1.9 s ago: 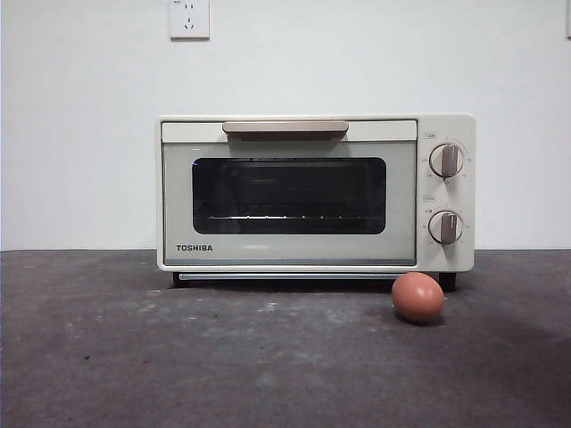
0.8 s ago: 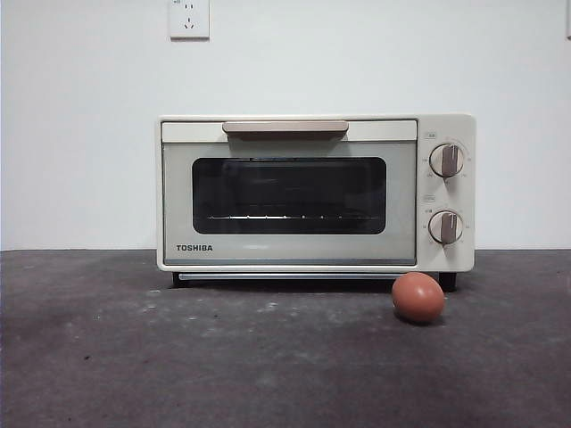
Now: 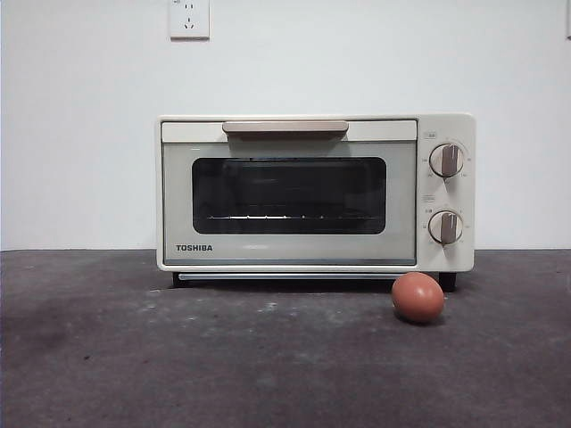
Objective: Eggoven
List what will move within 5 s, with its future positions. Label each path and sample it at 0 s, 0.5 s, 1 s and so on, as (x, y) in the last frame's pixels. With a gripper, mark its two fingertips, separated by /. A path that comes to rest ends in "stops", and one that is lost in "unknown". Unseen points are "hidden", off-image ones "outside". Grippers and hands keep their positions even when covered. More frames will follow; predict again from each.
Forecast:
brown egg: (418, 297) (418, 297) (418, 297) (418, 285) (422, 234) (455, 129) (503, 18) (515, 0) (516, 0) (516, 0) (511, 0)
toaster oven door: (289, 193) (289, 193) (289, 193) (289, 193) (289, 193) (289, 193) (289, 193) (289, 193) (289, 193) (289, 194) (287, 258)
left gripper: outside outside outside outside outside (86, 39)/(91, 32) (194, 56)/(199, 49) (238, 100)/(243, 94) (253, 122)/(259, 118) (292, 132)/(297, 127) (317, 178)/(323, 172)
right gripper: outside (460, 96)/(512, 135) (397, 243)/(454, 255) (385, 290)/(442, 297) (389, 242)/(444, 247) (417, 138)/(467, 152) (459, 24)/(502, 51) (470, 6)/(513, 34) (470, 8)/(514, 35) (470, 8)/(514, 35) (466, 5)/(509, 33)

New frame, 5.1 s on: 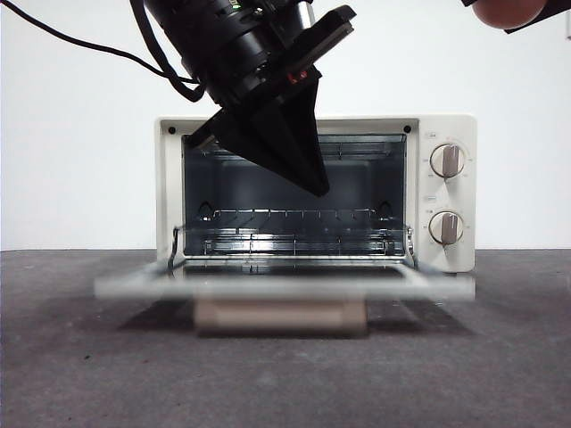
brown egg: (509, 0) (439, 71) (369, 176) (358, 199) (357, 207) (356, 208) (358, 209) (358, 209) (358, 209) (358, 209) (358, 202)
toaster oven door: (285, 284) (285, 283) (285, 283) (285, 283) (285, 283) (285, 283) (285, 283) (285, 283) (285, 283) (285, 282) (288, 248)
left gripper: (320, 195)/(327, 189) (220, 40)/(227, 33) (65, 83)/(73, 74) (46, 86)/(56, 77) (46, 86)/(55, 77) (45, 87)/(55, 77) (45, 87)/(55, 77) (50, 102)/(59, 92) (75, 186)/(82, 178) (112, 288)/(119, 280) (142, 269)/(147, 261)
right gripper: (465, 4)/(507, 32) (400, 77)/(441, 99) (340, 178)/(377, 190) (331, 202)/(369, 212) (329, 210)/(368, 220) (327, 210)/(367, 220) (325, 201)/(371, 214) (340, 136)/(381, 155) (381, 12)/(425, 38) outside outside

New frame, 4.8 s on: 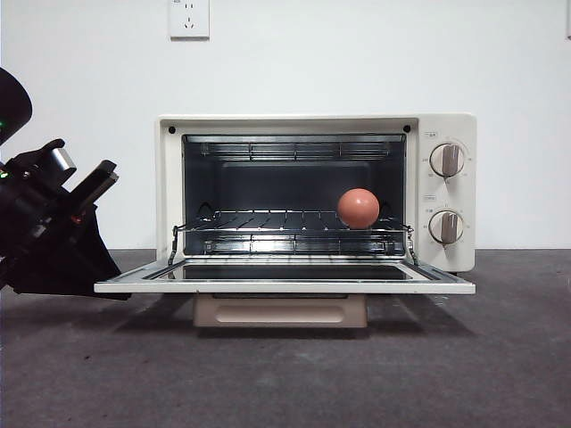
brown egg: (358, 209) (358, 194) (353, 197) stops
toaster oven door: (285, 281) (292, 208) (291, 199) (291, 193) stops
left gripper: (125, 300)/(131, 292) (163, 231)/(167, 223) (168, 187)/(171, 179) (160, 140)/(162, 132) (114, 83)/(118, 74) (67, 46)/(72, 35) (57, 39)/(63, 27) (57, 38)/(62, 27) outside outside outside

